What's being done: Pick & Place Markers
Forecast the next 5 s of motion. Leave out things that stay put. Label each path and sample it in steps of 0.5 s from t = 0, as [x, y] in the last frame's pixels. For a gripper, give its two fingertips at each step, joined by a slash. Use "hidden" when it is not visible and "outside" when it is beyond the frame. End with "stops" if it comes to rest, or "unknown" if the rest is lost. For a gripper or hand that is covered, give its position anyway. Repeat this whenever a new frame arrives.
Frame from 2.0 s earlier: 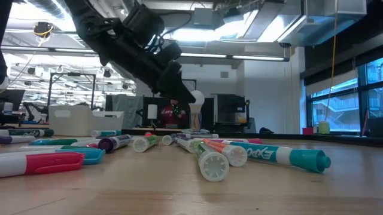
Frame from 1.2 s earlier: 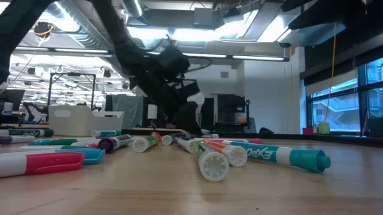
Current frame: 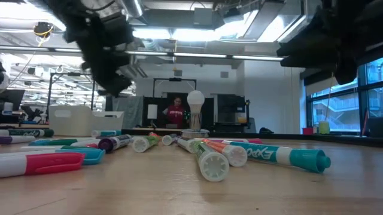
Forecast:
teal marker: [107, 133] [107, 133] [107, 133] [112, 133] [115, 133] [128, 112] hidden hidden hidden hidden hidden
robot's left gripper: [112, 95]/[114, 97] [96, 104]/[101, 107] [118, 103]/[124, 103] [111, 128]/[116, 130] [109, 136]/[112, 139] [130, 115]/[132, 117] [100, 103]/[102, 107] [86, 107]/[89, 112] [86, 86]/[90, 89] [48, 105]/[52, 109] [45, 120]/[50, 125]
robot's right gripper: [277, 54]/[280, 63] [277, 55]/[280, 62] [277, 55]/[280, 62] [273, 56]/[277, 63] [270, 59]/[274, 66] [270, 59]/[274, 66] [271, 60]/[274, 67] [273, 57]/[276, 65] [274, 56]/[277, 64] stops

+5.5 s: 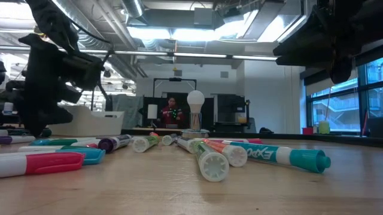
dark green marker: [23, 133] [45, 122] [74, 103] [90, 91] hidden hidden hidden hidden hidden hidden hidden
red-orange marker: [150, 137] [150, 137] [150, 137] [150, 137] [150, 137] [150, 137] [150, 137] [150, 137] [152, 137] [149, 121] [124, 94]
robot's left gripper: [28, 132]/[34, 137] [36, 135]/[37, 138] [89, 100]/[91, 101] [97, 86]/[99, 88] [122, 93]/[130, 94] [150, 117]/[154, 119] [153, 124]/[147, 129] [155, 126]/[148, 130] [154, 141]/[147, 145] [146, 124]/[145, 126] [119, 85]/[120, 87]

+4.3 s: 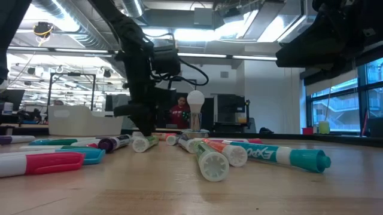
red-orange marker: [154, 137] [142, 99] [98, 87] hidden hidden hidden hidden hidden hidden hidden hidden
indigo marker: [176, 139] [170, 139] [169, 139] [169, 139] [169, 139] [169, 139] [169, 139] [165, 139] [156, 131] [144, 115] [119, 112]
robot's left gripper: [149, 138]/[148, 140] [135, 97]/[135, 99] [92, 89]/[94, 91] [75, 104]/[77, 107] [75, 103]/[78, 108] [113, 109]/[118, 110] [165, 97]/[168, 95] [170, 136]/[176, 135] [149, 141]/[152, 142] [150, 116]/[153, 117] [126, 85]/[129, 86]

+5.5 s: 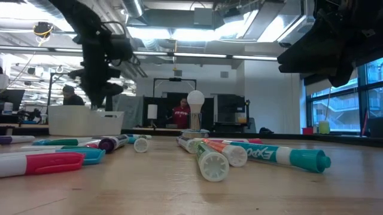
lime green marker: [141, 144] [141, 144] [141, 144] [145, 144] [156, 143] [146, 126] [132, 105] [117, 85] [91, 106] hidden hidden
black marker: [188, 143] [188, 143] [188, 143] [189, 143] [191, 144] [201, 144] [215, 144] [228, 144] stops
pink marker: [233, 143] [233, 143] [233, 143] [233, 143] [233, 143] [244, 143] [257, 143] [270, 144] stops
teal Expo marker: [275, 155] [275, 155] [275, 155] [275, 155] [275, 155] [296, 155] [322, 154] [348, 153] [361, 153] [361, 153] [351, 153]
orange marker: [225, 152] [225, 152] [225, 152] [225, 152] [225, 152] [231, 152] [238, 152] [245, 152] stops
robot's left gripper: [95, 106]/[99, 107] [105, 111]/[108, 112] [141, 100]/[136, 102] [163, 126]/[142, 133] [159, 147]/[148, 151] [187, 124]/[184, 126] [157, 86]/[157, 88] [116, 87]/[117, 90] [93, 107]/[96, 109] [108, 99]/[112, 101] [154, 69]/[154, 65]
robot's right gripper: [278, 61]/[280, 69] [280, 65]/[281, 73] [279, 66]/[281, 73] [280, 68]/[281, 75] stops

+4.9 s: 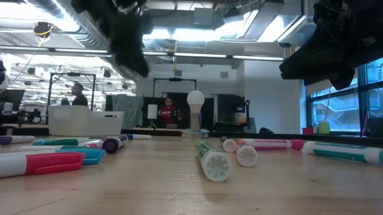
purple marker: [116, 143] [116, 143] [124, 144] [130, 143] [130, 98] [108, 93] hidden hidden hidden hidden hidden
robot's left gripper: [149, 75]/[150, 70] [152, 96]/[145, 97] [130, 135]/[116, 138] [128, 153]/[116, 157] [148, 95]/[148, 97] [105, 95]/[108, 97] [121, 102]/[125, 103] [202, 107]/[206, 102] [229, 114]/[228, 117] [241, 106]/[228, 116] [228, 150]/[215, 158]
robot's right gripper: [280, 69]/[282, 76] [281, 70]/[282, 76] [281, 71]/[283, 77] [282, 71]/[283, 77] [282, 71]/[283, 78] [282, 72]/[283, 78] [282, 73]/[284, 79] [280, 71]/[283, 78] [281, 72]/[283, 79] [284, 76]/[286, 83] [287, 79]/[288, 86]

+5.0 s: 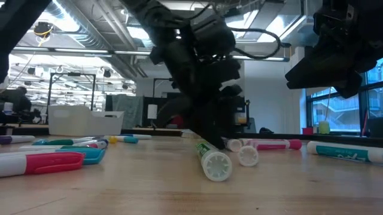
black marker: [230, 144] [193, 126] [156, 109] [119, 94] hidden hidden hidden hidden hidden hidden hidden
pink marker: [271, 144] [273, 144] [275, 144] [275, 144] [272, 144] [276, 144] [273, 144] [269, 143] [246, 136] [148, 102] [108, 96]
orange marker: [249, 153] [246, 152] [243, 152] stops
robot's left gripper: [228, 150]/[215, 158] [213, 145]/[210, 147] [184, 107]/[183, 110] [112, 92]/[113, 95] [102, 101]/[108, 105] [186, 86]/[190, 83] [251, 113]/[259, 112] [254, 140]/[259, 141] [230, 139]/[232, 141] [133, 93]/[135, 96] [91, 92]/[94, 94]
robot's right gripper: [287, 79]/[288, 86] [288, 80]/[289, 87] [288, 81]/[289, 88] [288, 81]/[290, 88] [287, 80]/[289, 87] [284, 77]/[286, 84] [286, 70]/[288, 77] [290, 72]/[292, 78] [290, 71]/[292, 78] [296, 68]/[297, 76] [289, 69]/[291, 76]

